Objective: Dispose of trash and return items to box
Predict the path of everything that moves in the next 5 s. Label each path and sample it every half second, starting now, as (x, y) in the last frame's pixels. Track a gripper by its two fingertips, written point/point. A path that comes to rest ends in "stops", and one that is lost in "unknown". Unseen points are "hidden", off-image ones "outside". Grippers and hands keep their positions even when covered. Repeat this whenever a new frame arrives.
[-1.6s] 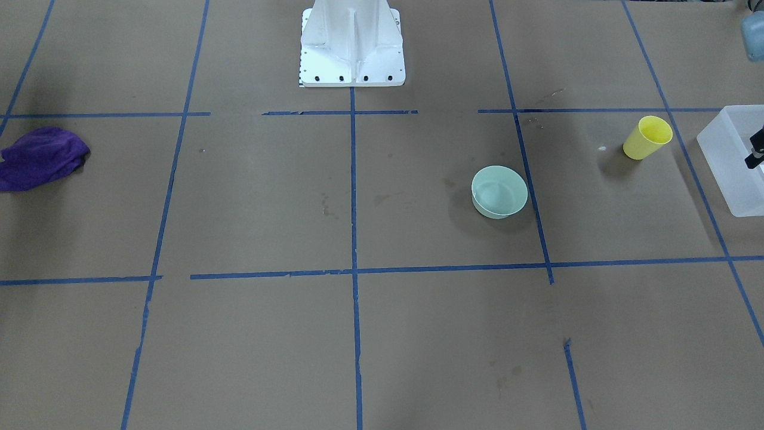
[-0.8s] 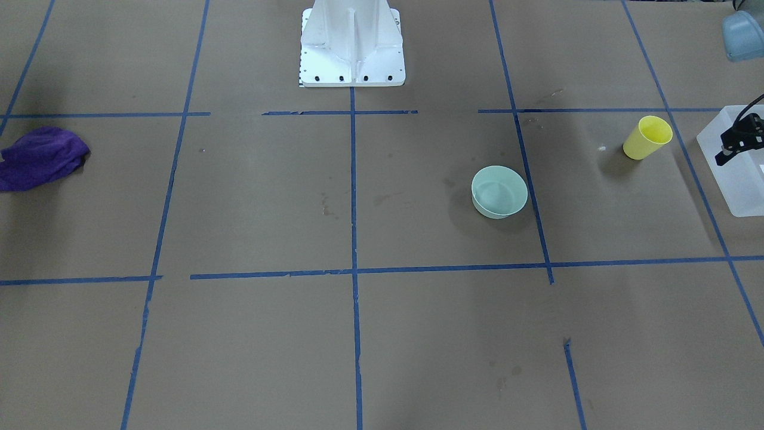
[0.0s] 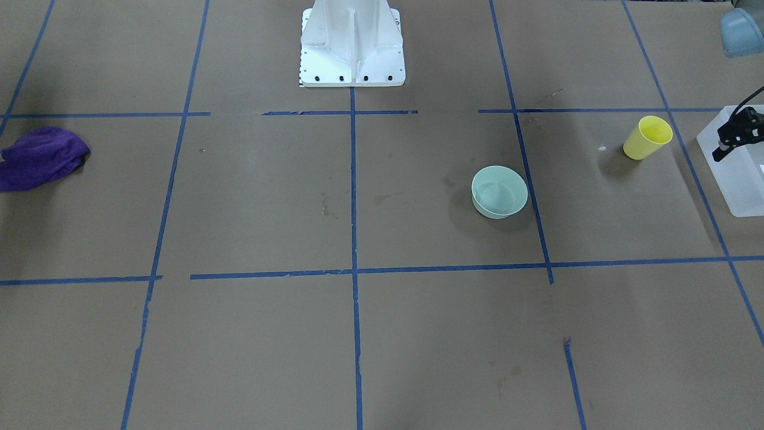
yellow cup: (647, 137) (647, 137) (647, 137) (647, 137) (647, 137) (647, 137) (646, 135) (656, 132) (713, 127) hidden hidden
robot's left gripper: (763, 169)/(716, 159) (717, 143)/(678, 136) (698, 138)/(662, 135) (691, 139)/(654, 136) (686, 136)/(650, 133) (679, 137)/(647, 134) (664, 139)/(653, 138) (661, 134)/(659, 134) (741, 134)/(739, 133) outside outside

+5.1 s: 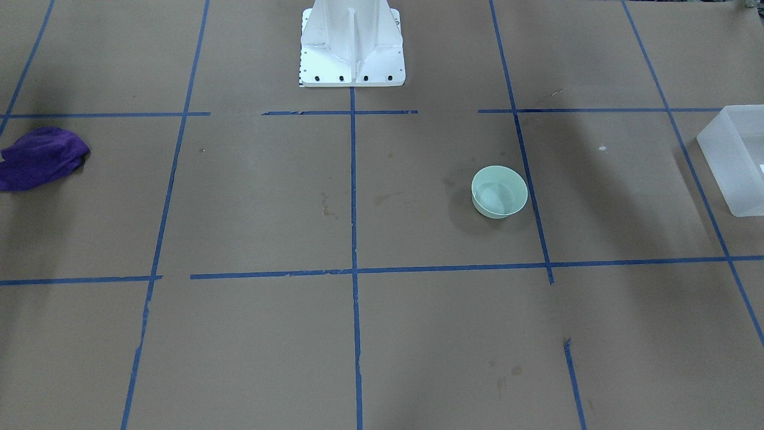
purple cloth: (41, 159) (41, 159) (41, 159) (41, 159) (41, 159) (41, 159) (41, 159) (41, 159) (41, 159) (30, 164) (17, 171)
robot's left gripper: outside outside outside outside outside outside outside outside outside (733, 176)/(701, 175) (607, 182)/(576, 183)
robot's right gripper: outside outside outside outside (7, 186)/outside (42, 178)/outside (23, 148)/outside (27, 157)/outside (27, 160)/outside (17, 159)/(16, 159) outside

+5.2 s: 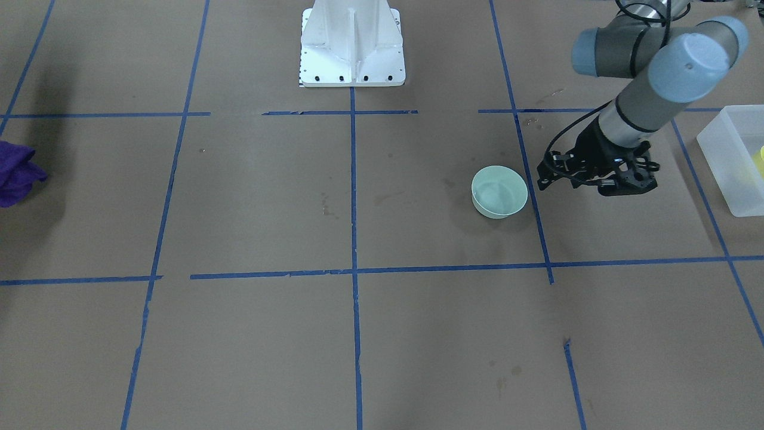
mint green bowl: (499, 191) (499, 191) (499, 191) (510, 192) (524, 193) (536, 195) hidden hidden hidden hidden hidden
robot's left gripper: (573, 185)/(543, 186) (547, 185)/(516, 188) (535, 184)/(507, 186) (523, 186)/(511, 187) (519, 189)/(518, 189) (575, 193)/(574, 193) (738, 176)/(737, 176) outside outside outside outside

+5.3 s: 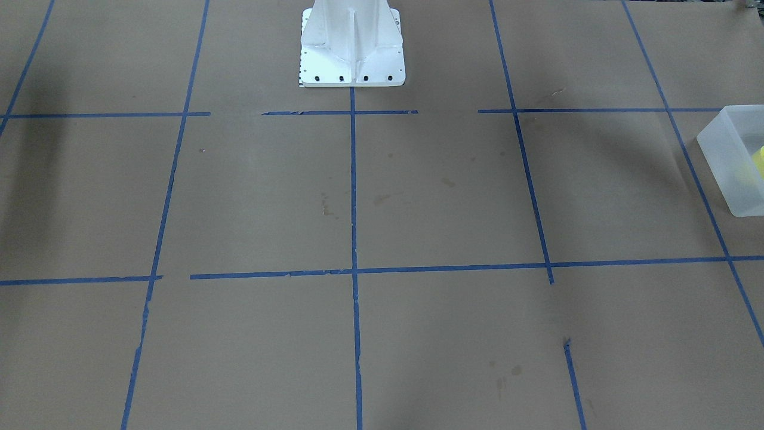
robot's left gripper: outside outside outside (757, 154)/(725, 148) (754, 143)/(719, 135) outside/(725, 135) outside outside outside outside outside

